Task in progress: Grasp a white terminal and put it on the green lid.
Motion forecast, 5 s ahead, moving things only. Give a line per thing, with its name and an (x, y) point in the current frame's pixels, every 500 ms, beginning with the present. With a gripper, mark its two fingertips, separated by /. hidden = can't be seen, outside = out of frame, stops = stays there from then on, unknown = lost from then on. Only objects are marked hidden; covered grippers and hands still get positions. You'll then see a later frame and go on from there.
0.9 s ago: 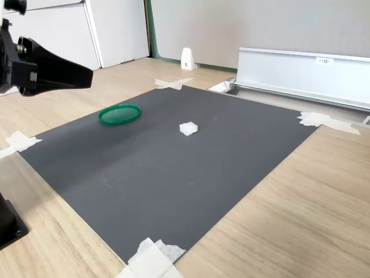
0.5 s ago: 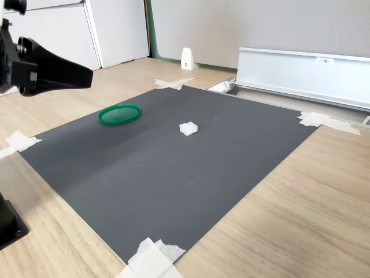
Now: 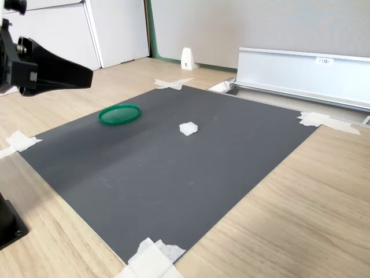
white terminal block: (188, 129) (188, 129) (188, 129) (188, 129) (188, 129) (188, 129) (188, 129) (188, 129) (188, 129) (188, 129) (179, 110)
gripper: (87, 75)/(87, 75) (87, 74)/(87, 74) (100, 50)/(100, 50) outside (123, 37)/(129, 37) (140, 29)/(188, 25) (160, 67)/(206, 55) (164, 112)/(205, 101) (172, 124)/(208, 112) (169, 128)/(202, 115) (173, 133)/(205, 123)

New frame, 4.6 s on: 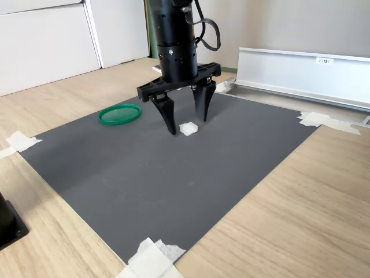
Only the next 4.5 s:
white terminal block: (188, 129) (177, 106) (165, 83) (133, 73) (119, 101) (119, 111) stops
gripper: (170, 128)/(204, 116) (173, 133)/(203, 124) (180, 116)/(195, 112) (119, 70)/(134, 67) (114, 102)/(127, 99) (110, 113)/(126, 108) (111, 65)/(144, 54) outside (98, 7)/(98, 7) (81, 59)/(81, 59)

